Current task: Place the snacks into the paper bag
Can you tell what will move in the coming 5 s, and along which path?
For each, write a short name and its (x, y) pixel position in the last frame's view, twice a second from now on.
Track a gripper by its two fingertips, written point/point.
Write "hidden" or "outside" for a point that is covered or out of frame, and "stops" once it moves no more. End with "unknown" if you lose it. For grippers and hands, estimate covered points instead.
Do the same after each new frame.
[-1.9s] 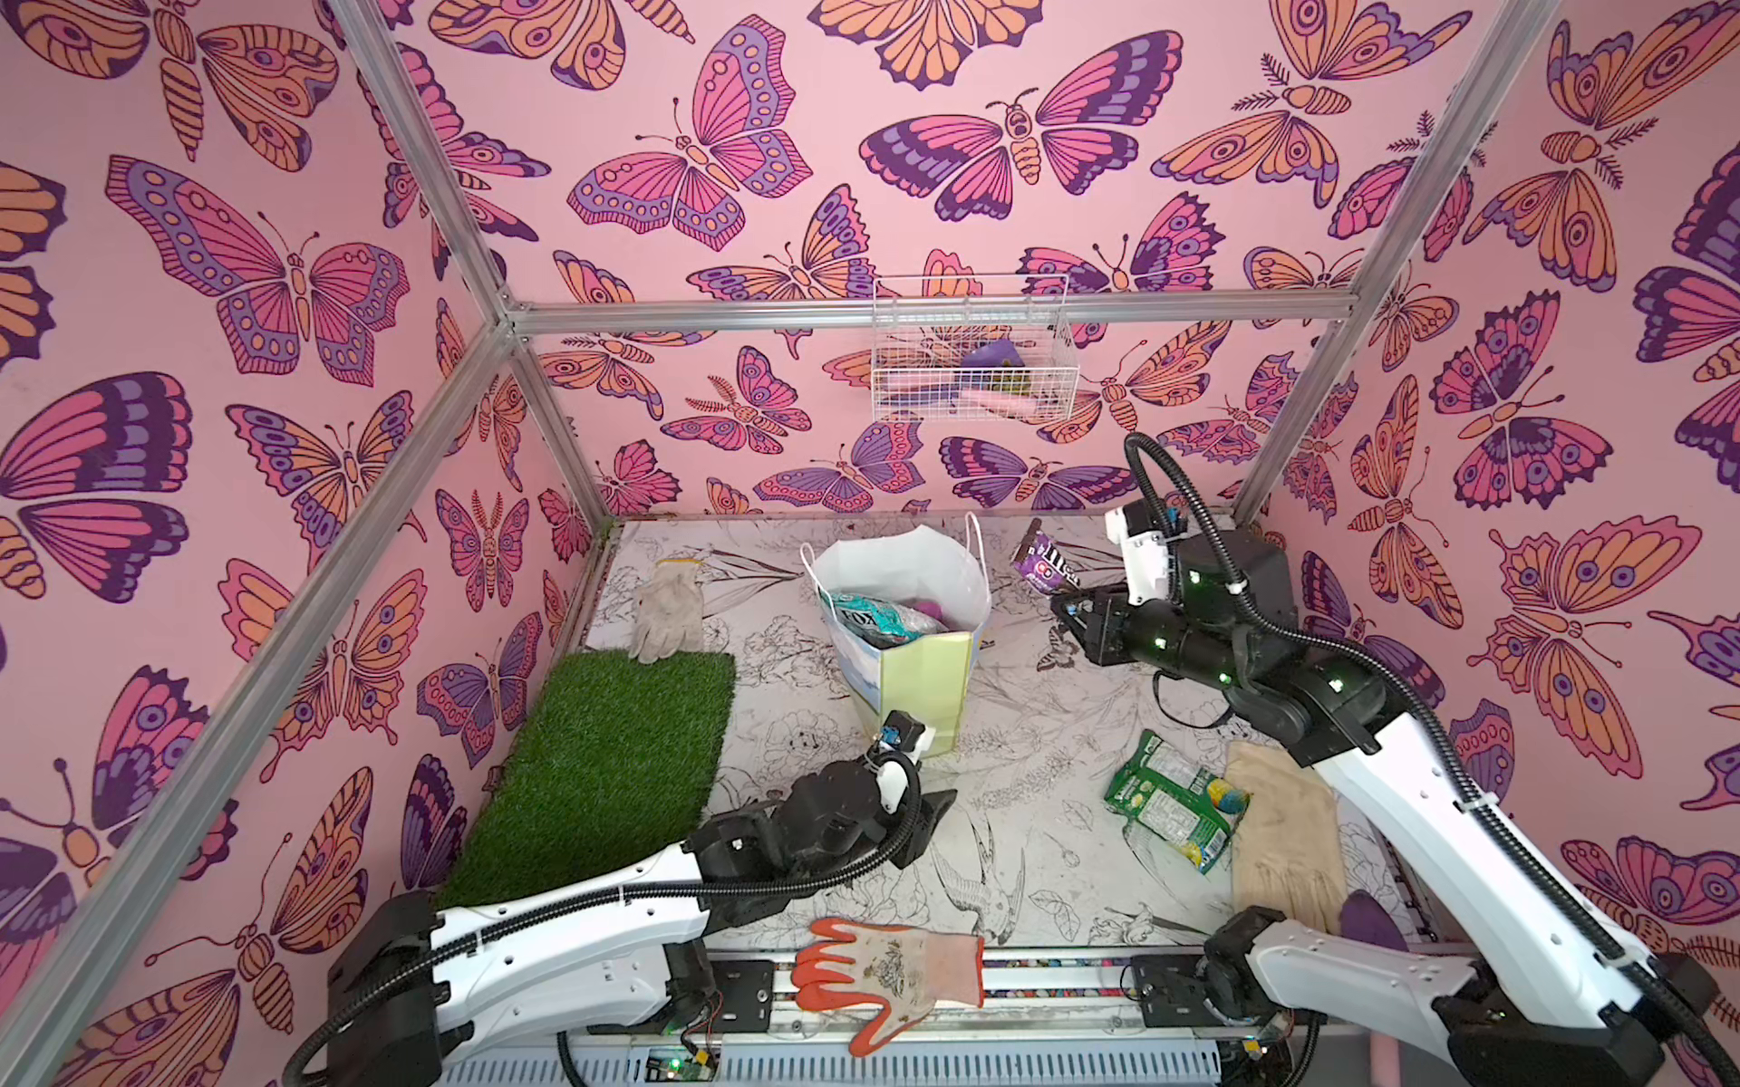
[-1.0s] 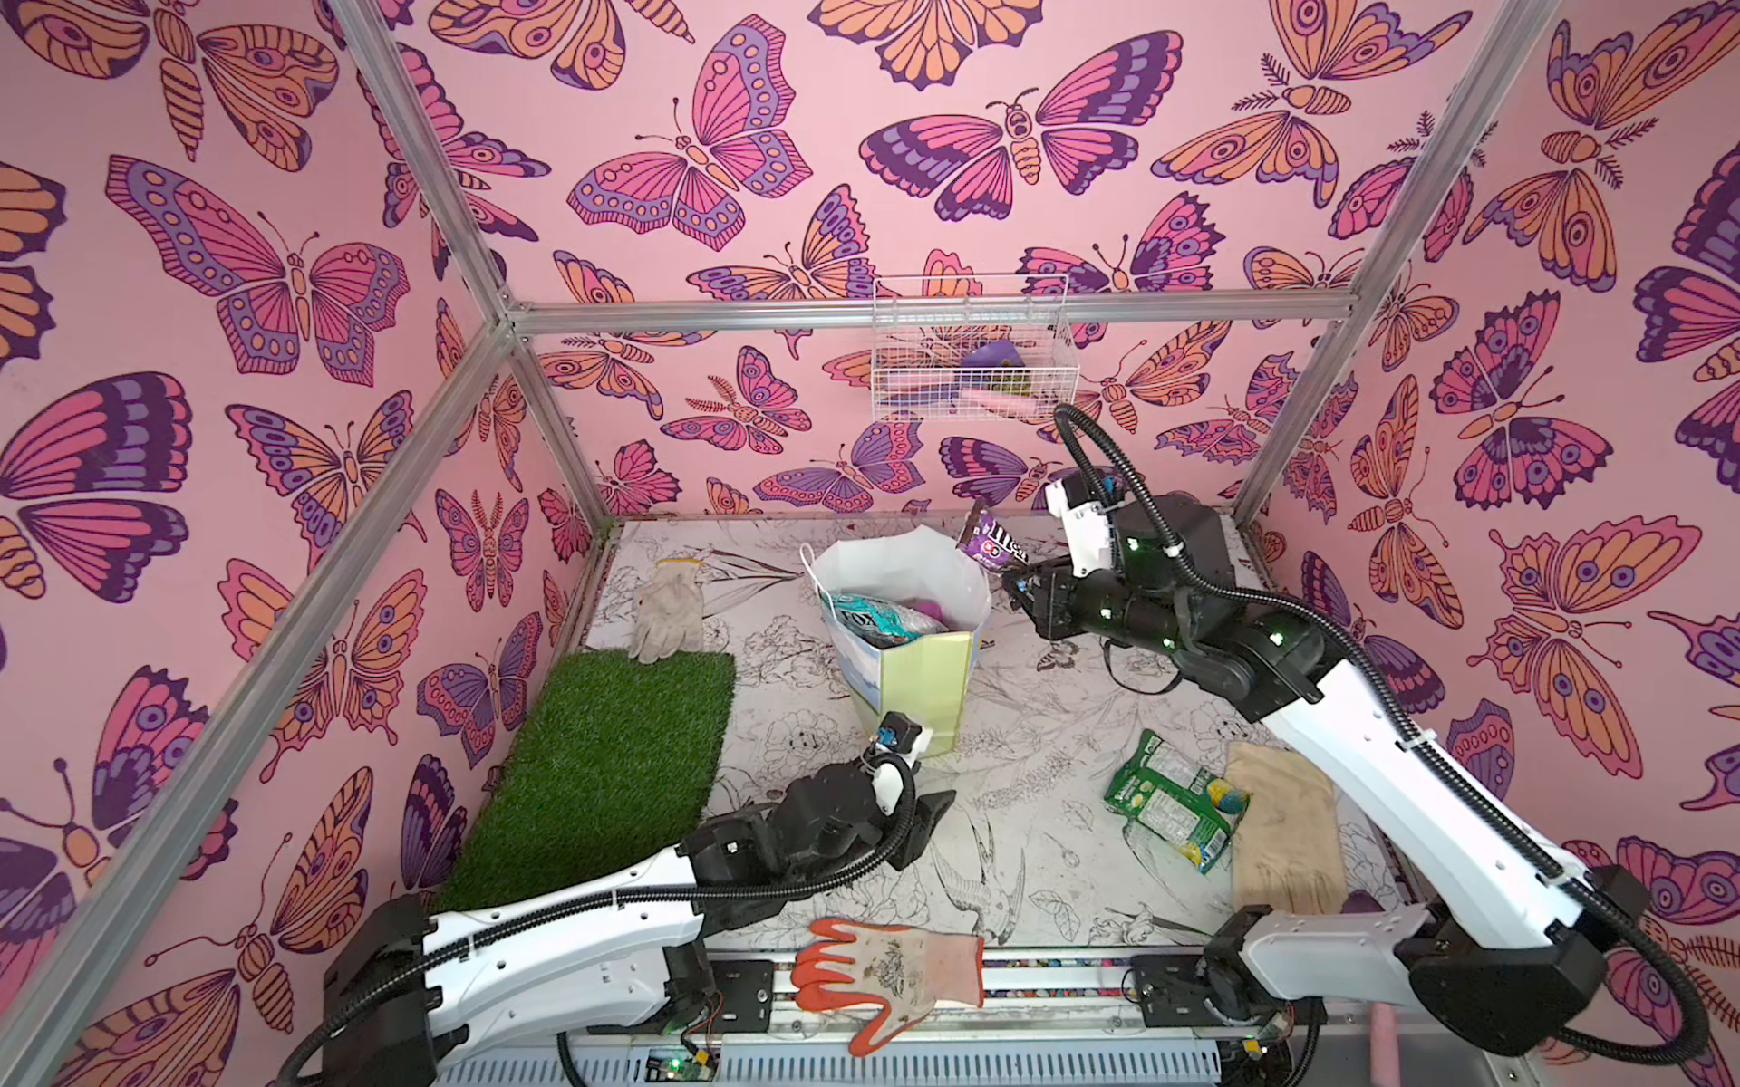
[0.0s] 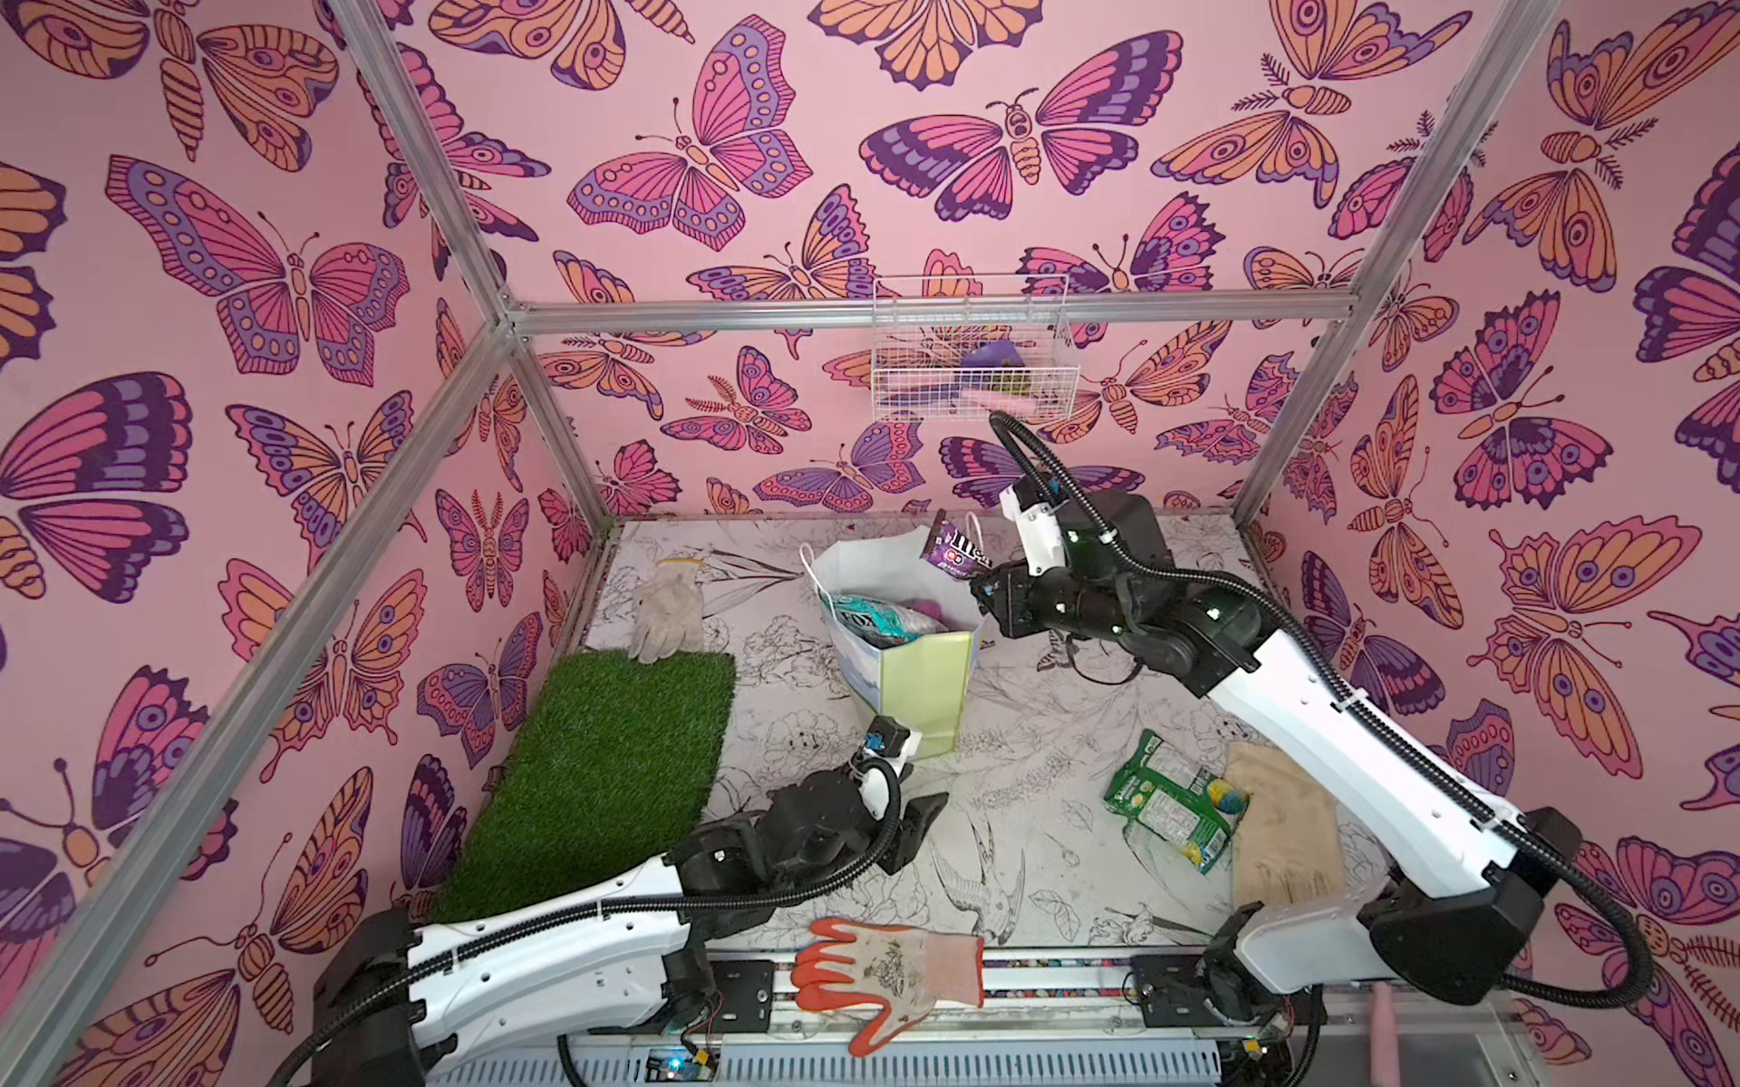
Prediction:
purple candy packet: (954, 549) (941, 557) (932, 560) (927, 562) (917, 570) (905, 595) (897, 606) (903, 625) stops
robot's left gripper: (912, 769)/(946, 797) (910, 770)/(945, 797) (909, 768)/(943, 795) (897, 763)/(932, 790) (885, 761)/(920, 787) (873, 761)/(909, 786) (866, 760)/(901, 785) (861, 762)/(898, 787) (893, 762)/(929, 790) (931, 753)/(966, 782) (972, 750)/(1006, 780)
robot's right gripper: (970, 581)/(981, 579) (957, 588)/(967, 586) (950, 590)/(961, 588) (945, 594)/(957, 592) (934, 600)/(947, 597) (929, 595)/(944, 592) (923, 598)/(940, 594) (908, 599)/(944, 592) (932, 594)/(989, 579) (964, 606)/(1035, 588) (1025, 639)/(1101, 626)

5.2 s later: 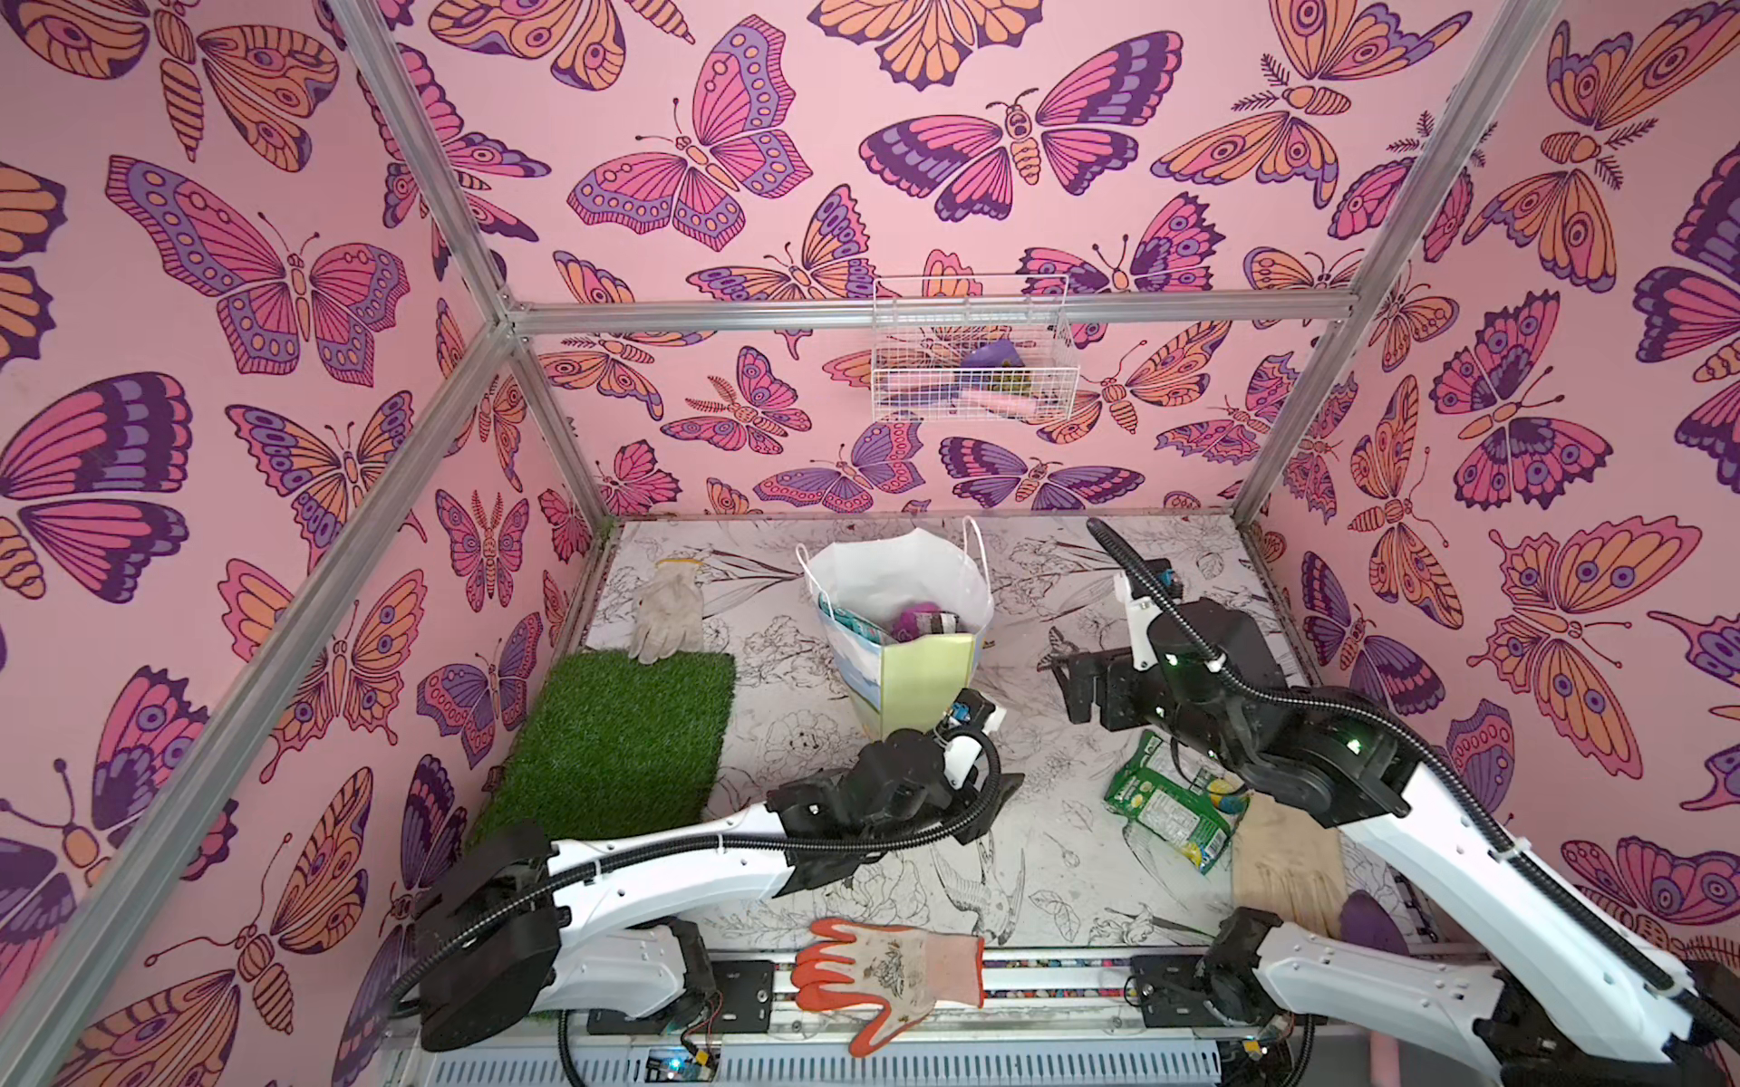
robot's left gripper: (990, 749)/(1023, 780) (1023, 753)/(1056, 784) (1042, 757)/(1073, 787) (1064, 760)/(1095, 789) (1084, 769)/(1114, 795) (1093, 778)/(1123, 802) (1099, 793)/(1129, 813) (1104, 796)/(1135, 814) (1095, 796)/(1126, 810) (1101, 801)/(1131, 814) (1111, 800)/(1141, 812)
robot's right gripper: (1051, 661)/(1130, 650) (1078, 666)/(1159, 659) (1093, 670)/(1176, 664) (1105, 668)/(1190, 664) (1118, 672)/(1203, 670) (1123, 683)/(1209, 683) (1133, 687)/(1219, 691) stops

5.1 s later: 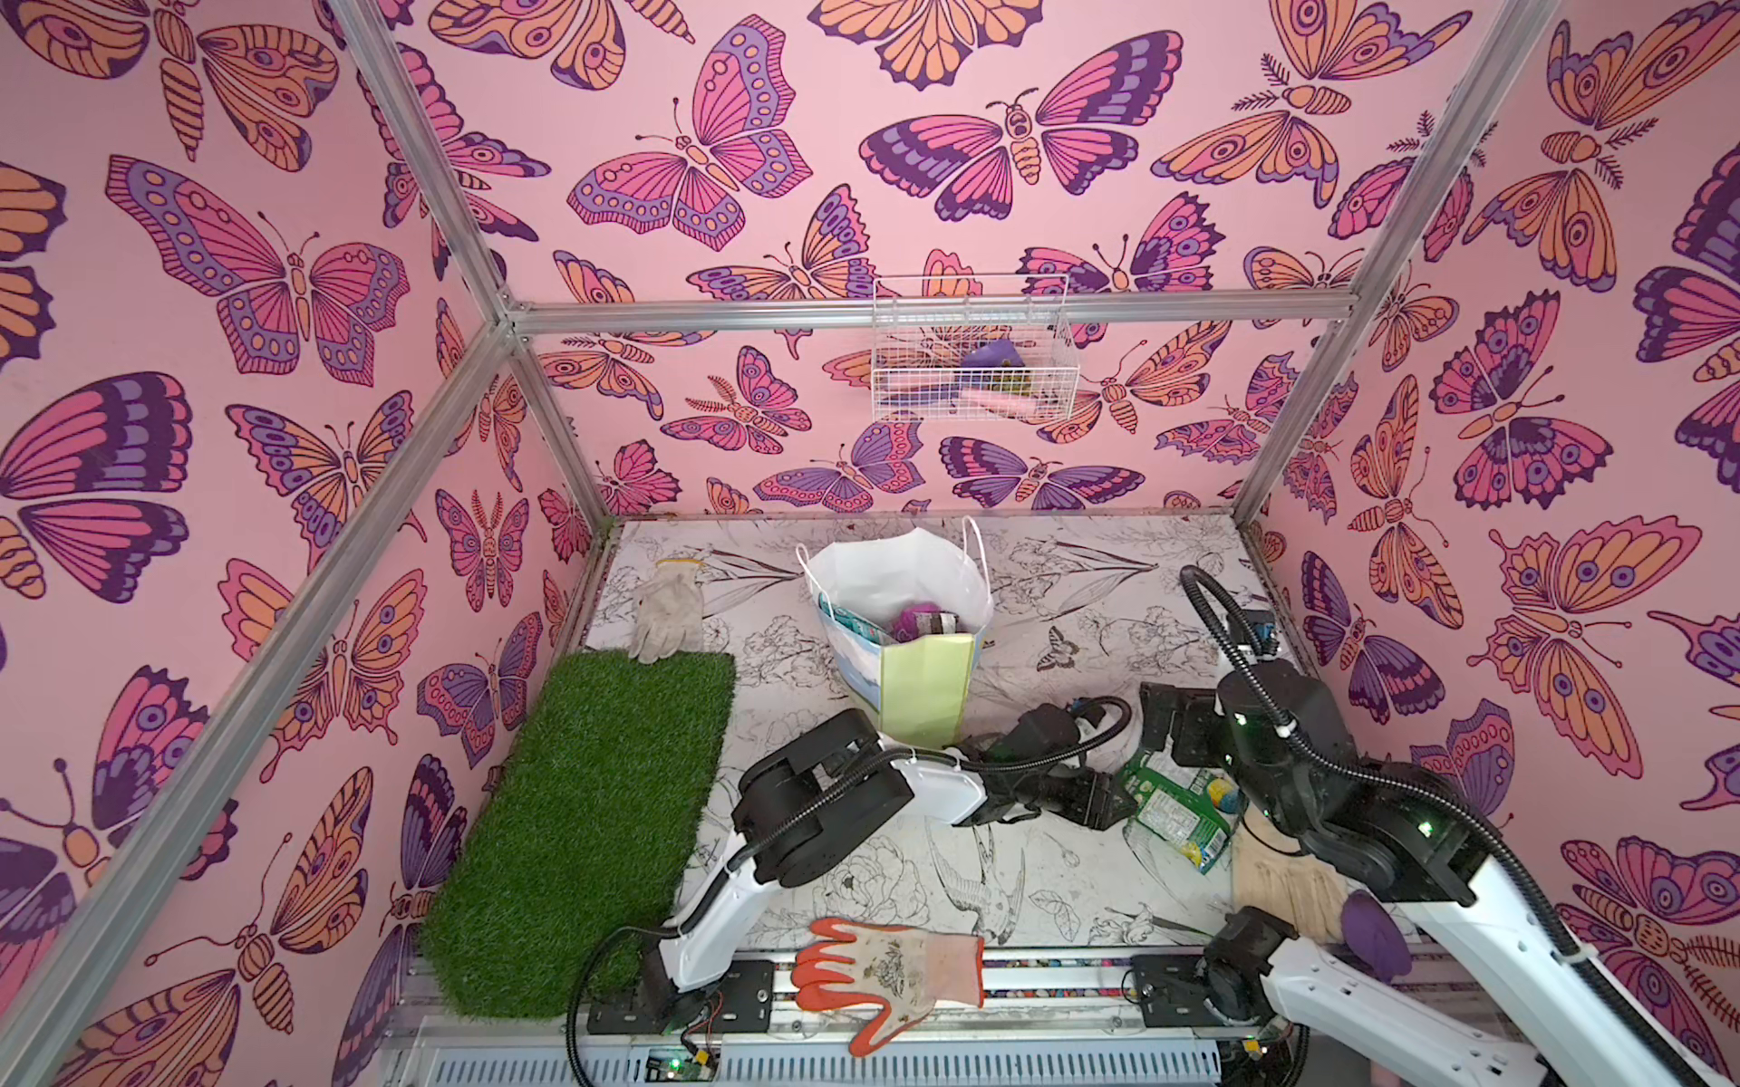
green snack packet: (1174, 802) (1176, 802) (1179, 802) (1180, 802) (1177, 803) (1166, 799) (1151, 790) (1139, 782) (1135, 773) (1128, 759) (1123, 734)
robot's left gripper: (1110, 801)/(1140, 813) (1117, 800)/(1147, 812) (1122, 799)/(1151, 810) (1127, 804)/(1142, 810) (1124, 810)/(1130, 812) (1127, 801)/(1128, 802) (1133, 783)/(1135, 784) (1134, 779)/(1135, 780) (1135, 769)/(1136, 770) (1134, 752)/(1135, 753) (1129, 733)/(1130, 734)

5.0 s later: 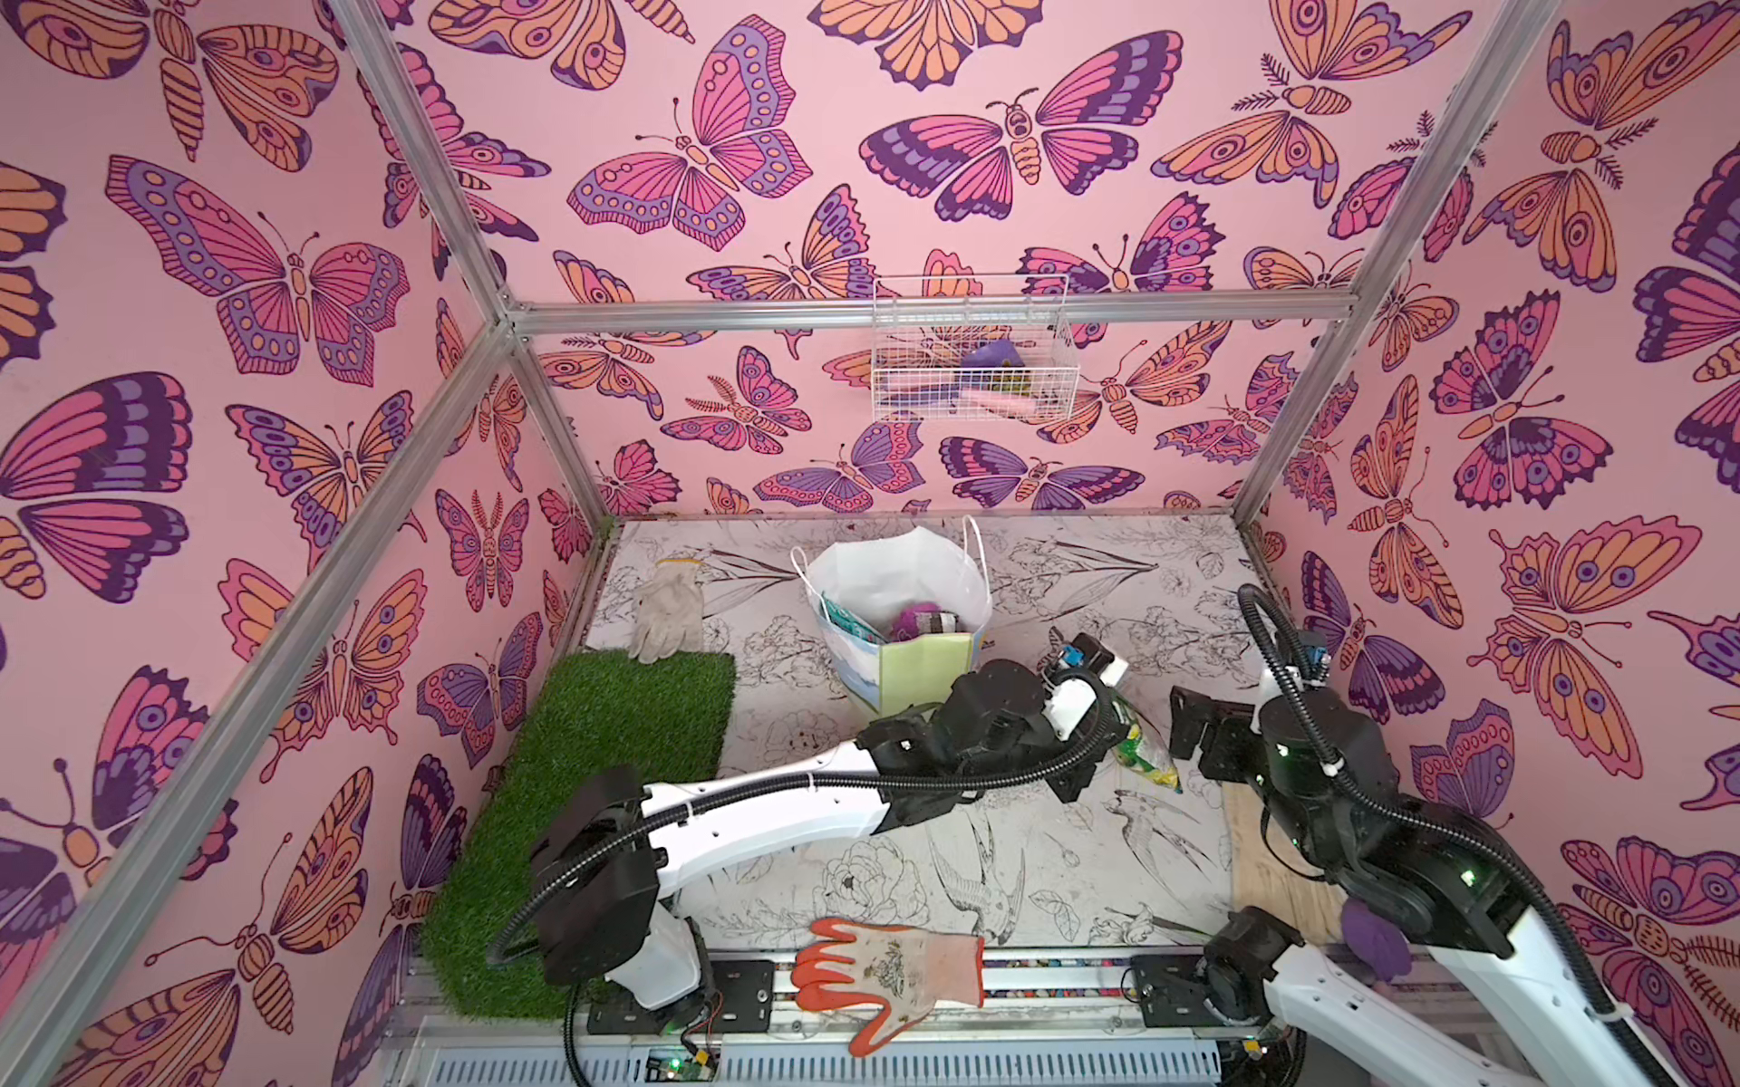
green snack packet: (1123, 734) (1104, 720) (1084, 707) (1060, 688) (1038, 673) (1019, 660) (987, 634) (946, 604) (917, 585) (903, 576) (903, 577)
robot's left gripper: (1129, 733)/(1130, 734) (1115, 717)/(1116, 719) (1096, 703)/(1098, 705) (1076, 686)/(1077, 688) (1052, 668)/(1053, 670) (1037, 655)/(1039, 657) (1011, 625)/(1013, 627) (962, 579)/(963, 581) (916, 567)/(918, 568) (902, 554)/(903, 555) (901, 555)/(903, 556)

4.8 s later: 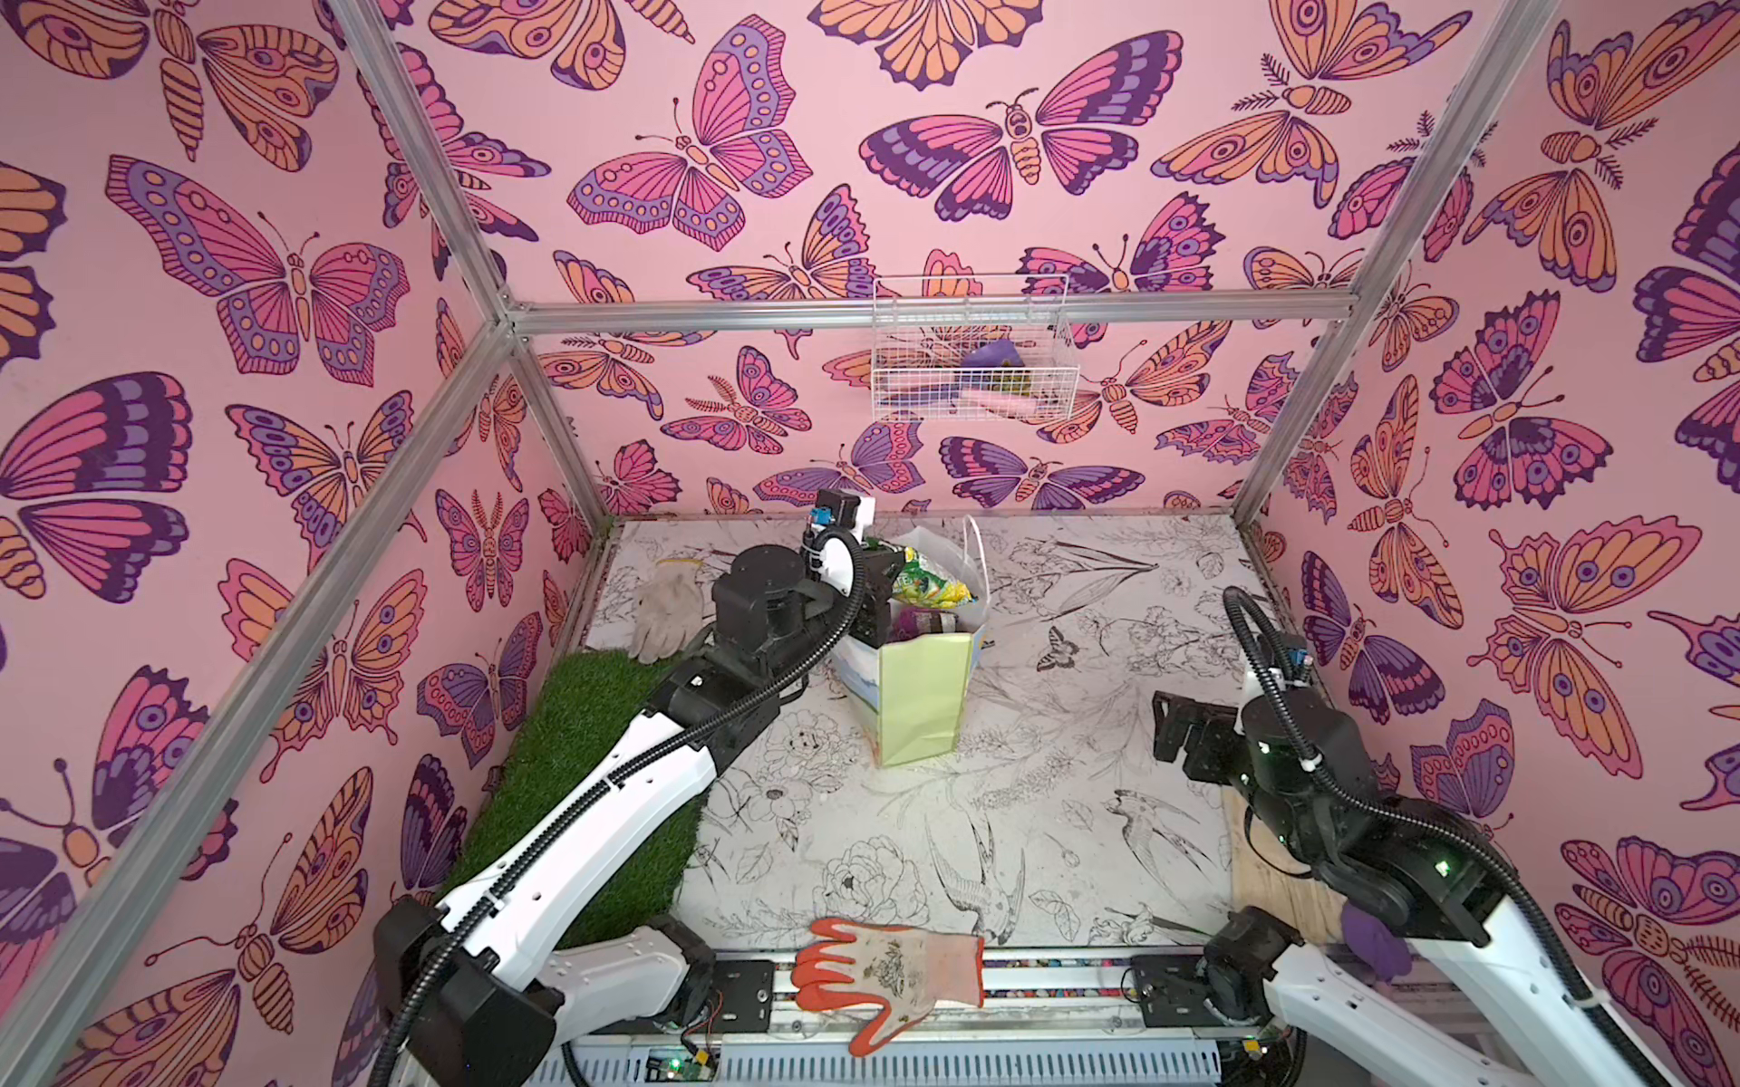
robot's left gripper: (903, 556)/(905, 557) (903, 558)/(905, 559) (907, 561)/(908, 562) (907, 566)/(909, 566) (908, 568)/(909, 568) (905, 574)/(911, 577) (898, 572)/(915, 577) (882, 557)/(922, 569) (867, 544)/(908, 559) (836, 555)/(881, 575) (775, 582)/(824, 602)

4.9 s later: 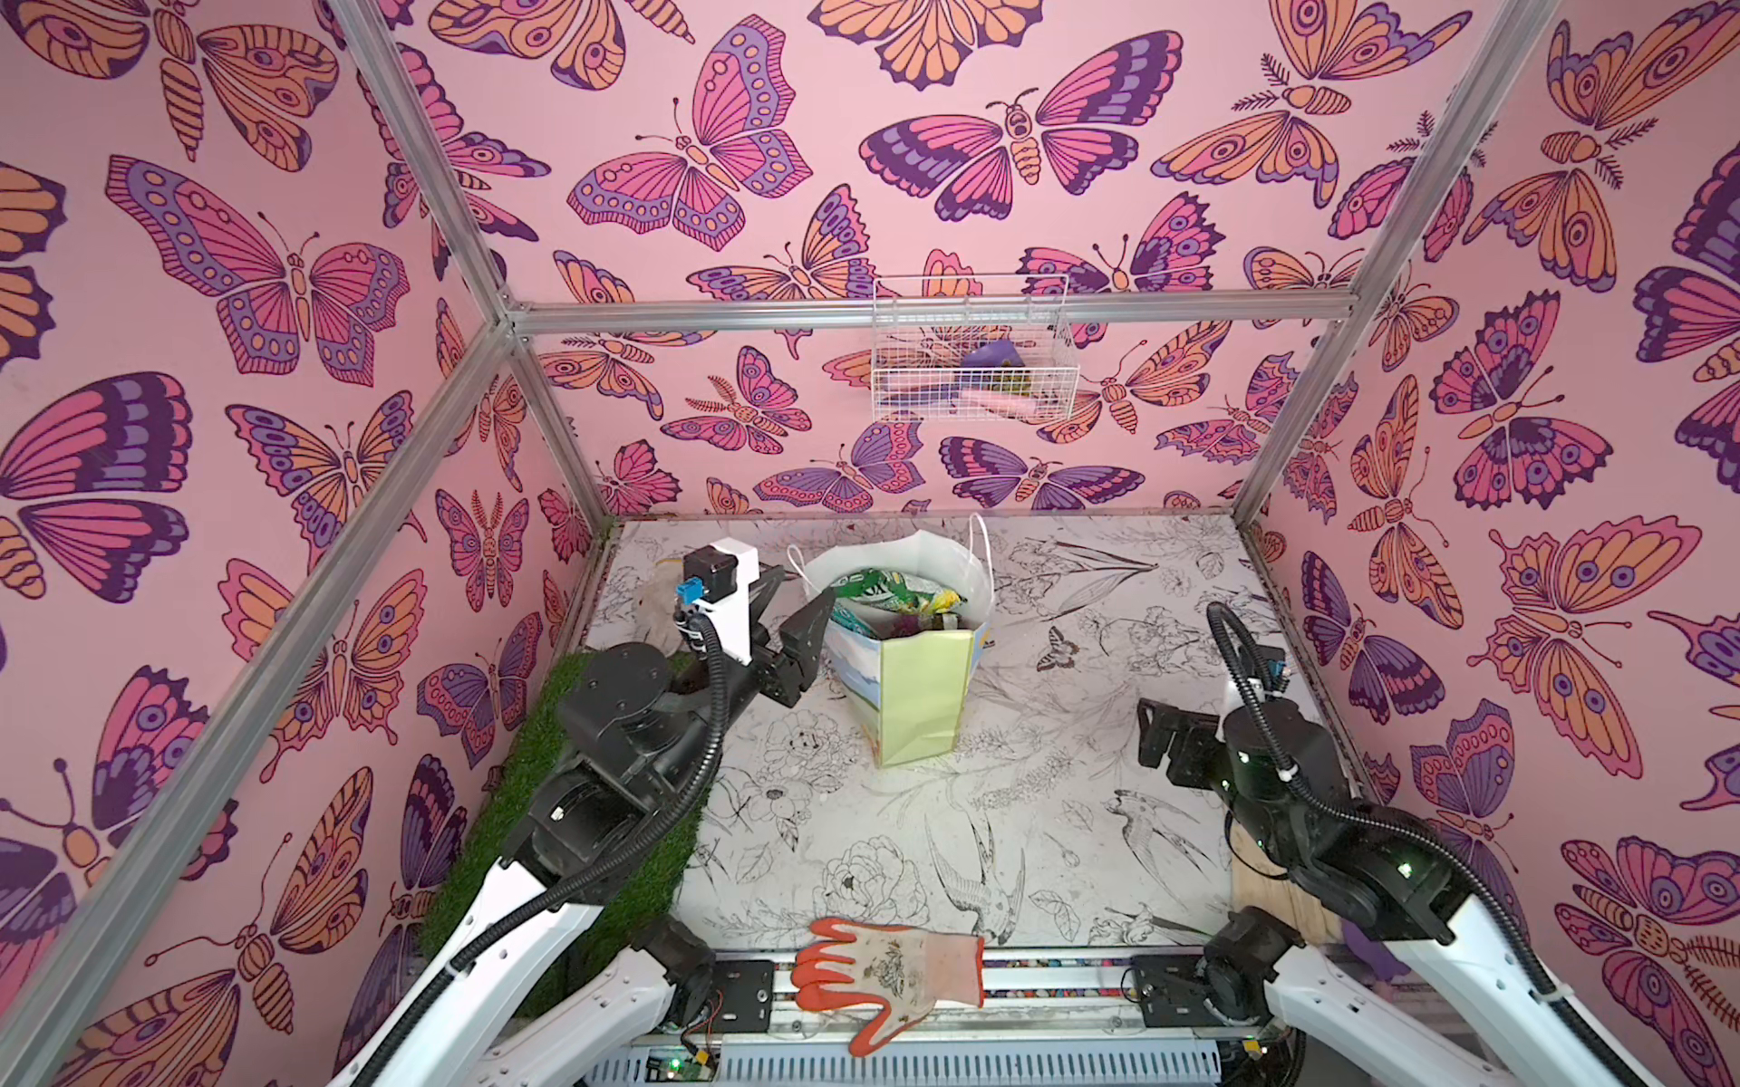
robot's left gripper: (785, 572)/(835, 592) (742, 617)/(794, 632) (731, 645)/(781, 655) (717, 660)/(768, 665) (711, 676)/(760, 679) (712, 682)/(760, 684) (707, 688)/(755, 689) (701, 697)/(748, 696) (695, 702)/(741, 700) stops
robot's right gripper: (1139, 704)/(1219, 718) (1139, 705)/(1217, 718) (1127, 703)/(1205, 715) (1120, 709)/(1196, 719) (1117, 719)/(1193, 729) (1128, 725)/(1206, 737) (1149, 722)/(1229, 738) (1179, 726)/(1263, 751) (1178, 709)/(1263, 732) stops

